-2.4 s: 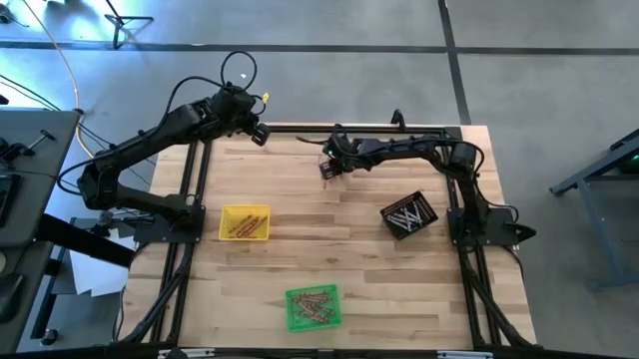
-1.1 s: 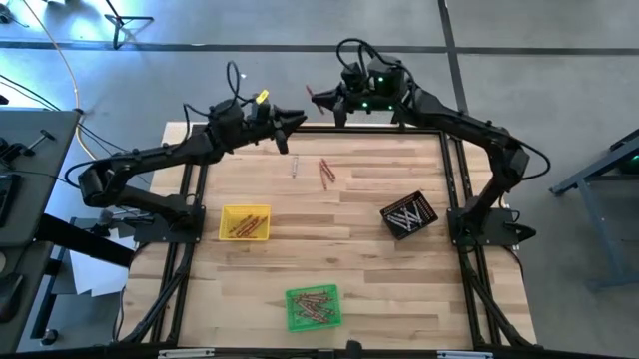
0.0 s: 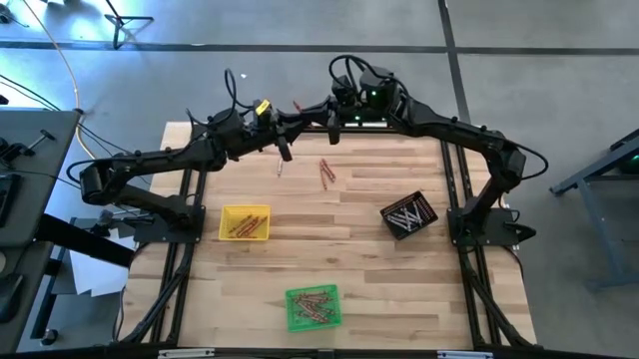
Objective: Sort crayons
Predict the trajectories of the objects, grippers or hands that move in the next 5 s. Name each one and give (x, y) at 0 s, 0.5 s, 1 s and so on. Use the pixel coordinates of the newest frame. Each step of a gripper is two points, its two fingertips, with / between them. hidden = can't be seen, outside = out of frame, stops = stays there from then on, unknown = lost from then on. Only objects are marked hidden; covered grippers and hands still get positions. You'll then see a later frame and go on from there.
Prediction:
red crayon: (302, 113) (298, 117) (281, 142) (247, 209) (248, 214) (249, 219) stops
robot's left gripper: (309, 114)/(311, 118) (311, 120)/(311, 120) (288, 144)/(288, 144) (244, 203)/(244, 203) (246, 218)/(249, 219) (251, 217)/(255, 219) (294, 175)/(298, 178) (299, 162)/(302, 164) (294, 160)/(297, 162) (294, 158)/(297, 161) (286, 167)/(290, 169)
robot's right gripper: (302, 115)/(302, 115) (303, 117)/(303, 117) (366, 113)/(370, 107) (386, 121)/(391, 115) (386, 124)/(391, 117) (386, 124)/(391, 117) (381, 122)/(386, 116) (346, 152)/(352, 147) (336, 172)/(343, 170) (339, 169)/(346, 166) (341, 167)/(347, 164)

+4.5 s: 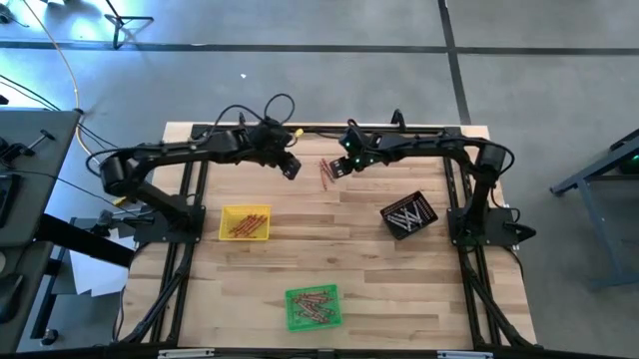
gray crayon: hidden hidden hidden hidden hidden hidden hidden (321, 115) (321, 115) (326, 116) (349, 131)
robot's left gripper: (294, 158)/(297, 161) (286, 167)/(290, 169) (281, 159)/(285, 161) (282, 163)/(286, 166) (283, 169)/(283, 169) (315, 141)/(315, 141) (317, 113)/(317, 113) (321, 119)/(321, 119) (322, 121)/(322, 121) (321, 118)/(322, 119) (318, 115)/(322, 118)
robot's right gripper: (339, 169)/(346, 166) (341, 167)/(347, 164) (342, 167)/(348, 164) (341, 166)/(348, 164) (340, 167)/(346, 165) (332, 125)/(336, 123) (320, 116)/(323, 113) (320, 111)/(324, 108) (319, 113)/(321, 111) (320, 112)/(320, 112) (349, 129)/(349, 129)

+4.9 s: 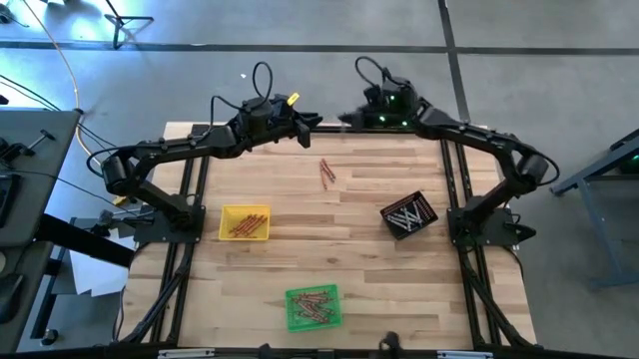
gray crayon: (342, 122) (375, 167) (401, 204) (401, 213) stops
robot's left gripper: (318, 115)/(322, 118) (314, 111)/(319, 114) (312, 110)/(317, 113) (312, 113)/(316, 116) (298, 142)/(303, 145) (292, 164)/(297, 168) (293, 165)/(296, 169) (283, 153)/(287, 158) stops
robot's right gripper: (336, 115)/(336, 115) (410, 184)/(410, 184) (411, 198)/(411, 198) (408, 210)/(411, 205) (388, 189)/(392, 183) (339, 168)/(345, 164) (336, 171)/(342, 169) (331, 168)/(338, 165) (324, 166)/(330, 163) (329, 169)/(335, 165) (332, 172)/(336, 170)

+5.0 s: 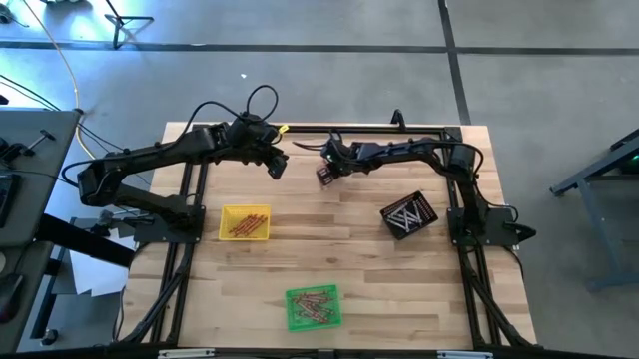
red crayon: (327, 169) (326, 163) (316, 117) (315, 111) (312, 106) (309, 109) (300, 116) (285, 124) (236, 191) (240, 220) (245, 226)
robot's left gripper: (282, 152)/(287, 157) (282, 150)/(286, 155) (300, 119)/(305, 124) (301, 102)/(306, 108) (299, 98)/(305, 103) (313, 99)/(318, 104) (316, 104)/(317, 104) (301, 110)/(301, 110) (247, 187)/(247, 187) (240, 212)/(240, 213) (247, 214)/(249, 216)
robot's right gripper: (332, 172)/(336, 170) (332, 167)/(332, 167) (318, 120)/(318, 120) (316, 115)/(316, 115) (314, 106)/(314, 106) (310, 112)/(310, 112) (310, 113)/(310, 113) (336, 124)/(340, 120) (345, 131)/(349, 127) (340, 141)/(345, 137) (339, 144)/(344, 140)

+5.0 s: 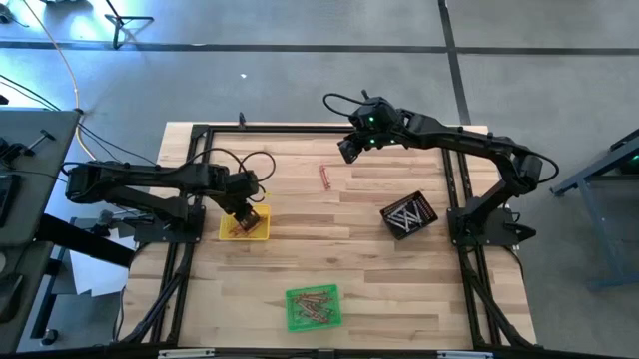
robot's left gripper: (247, 214)/(249, 216) (270, 194)/(272, 196) (270, 177)/(273, 179) stops
robot's right gripper: (339, 144)/(344, 140) (334, 156)/(340, 153) (328, 179)/(334, 177) (326, 181)/(333, 179) (330, 177)/(334, 176) (335, 174)/(335, 174) (333, 165)/(333, 165) (332, 177)/(337, 174) (330, 174)/(336, 170) (335, 176)/(338, 175) (339, 178)/(339, 178)

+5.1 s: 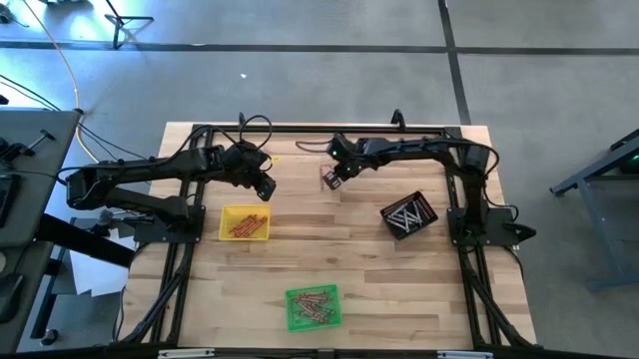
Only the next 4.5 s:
brown crayon: (332, 176) hidden hidden (323, 296) (318, 304) stops
robot's left gripper: (271, 180)/(274, 182) (268, 182)/(271, 184) (268, 182)/(271, 184) (270, 195)/(273, 197) (268, 220)/(270, 223) (267, 230)/(269, 233) (299, 217)/(301, 220) (317, 185)/(320, 187) (317, 176)/(320, 178) (316, 174)/(319, 176)
robot's right gripper: (339, 175)/(339, 175) (333, 214)/(333, 214) (330, 257)/(330, 257) (310, 287)/(310, 286) (316, 300)/(316, 300) (314, 305)/(318, 303) (322, 290)/(327, 285) (372, 236)/(378, 231) (381, 212)/(387, 206) (381, 198)/(387, 192)

